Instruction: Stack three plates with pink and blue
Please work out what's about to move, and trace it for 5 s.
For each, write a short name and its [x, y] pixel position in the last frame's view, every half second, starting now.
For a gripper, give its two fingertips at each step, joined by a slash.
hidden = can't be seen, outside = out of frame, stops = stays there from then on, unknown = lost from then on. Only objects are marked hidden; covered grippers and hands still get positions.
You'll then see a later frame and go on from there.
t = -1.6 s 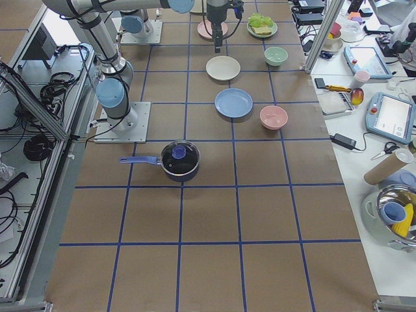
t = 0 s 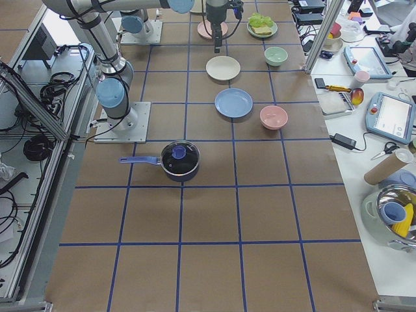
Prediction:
pink plate: [213, 29] [213, 29] [213, 29] [213, 29] [213, 29] [213, 29] [213, 29] [213, 29] [214, 28] [216, 27] [221, 28]
robot's left gripper: [210, 7]/[209, 17] [208, 13]/[207, 23] [207, 20]/[206, 30] [209, 25]/[206, 35] [210, 29]/[208, 38] [211, 31]/[208, 40] [212, 31]/[209, 40] [212, 33]/[210, 41] [212, 36]/[211, 37] [212, 36]/[212, 36] [218, 36]/[218, 37]
robot's right gripper: [215, 39]/[217, 52] [214, 40]/[217, 53] [214, 40]/[216, 53] [214, 40]/[217, 53] [214, 40]/[217, 53] [215, 40]/[217, 53] [214, 40]/[216, 53] [214, 41]/[216, 54] [214, 41]/[216, 54] [217, 50]/[219, 63] [231, 77]/[231, 91]

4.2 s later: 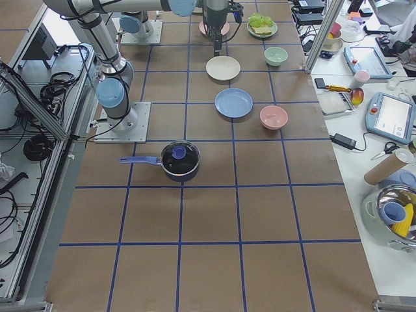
pink plate: [214, 28] [218, 27] [224, 29] [225, 34] [225, 41] [225, 46] [226, 51] [226, 55] [225, 58] [223, 61] [222, 64]
blue plate: [233, 103] [233, 103] [233, 103] [233, 103] [233, 103] [234, 102] [236, 101] [238, 100] [240, 97] [242, 95] [243, 94]
robot's left gripper: [211, 36]/[211, 36] [215, 35]/[215, 36] [219, 39]/[219, 39] [217, 43]/[217, 44] [215, 49]/[215, 50] [214, 55]/[214, 56] [214, 60]/[213, 60] [214, 63]/[214, 63] [214, 66]/[214, 67] [211, 69]/[211, 70] [210, 70]/[209, 71]
robot's right gripper: [214, 43]/[216, 56] [225, 64]/[226, 77] [234, 88]/[235, 102] [235, 100]/[236, 113] [234, 106]/[235, 118] [235, 114]/[236, 117] [238, 115]/[238, 115] [240, 115]/[240, 115] [242, 113]/[242, 113] [245, 108]/[245, 109] [246, 108]/[246, 108]

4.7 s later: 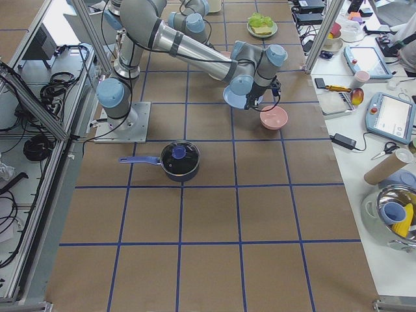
blue plate: [242, 94] [243, 94] [243, 94] [242, 88] [240, 80] [236, 73] [230, 69] [224, 64] stops
robot's left gripper: [211, 70]/[210, 70] [210, 71]/[209, 71] [212, 71]/[211, 72] [218, 63]/[209, 71] [224, 47]/[213, 58] [229, 26]/[219, 37] [233, 3]/[225, 14] outside outside outside outside
robot's right gripper: [246, 108]/[246, 109] [246, 108]/[246, 108] [246, 108]/[246, 108] [246, 107]/[246, 107] [241, 93]/[241, 93] [239, 87]/[239, 87] [234, 81]/[234, 81] [225, 71]/[225, 71] [224, 72]/[224, 73] [228, 68]/[229, 73] [239, 46]/[240, 58]

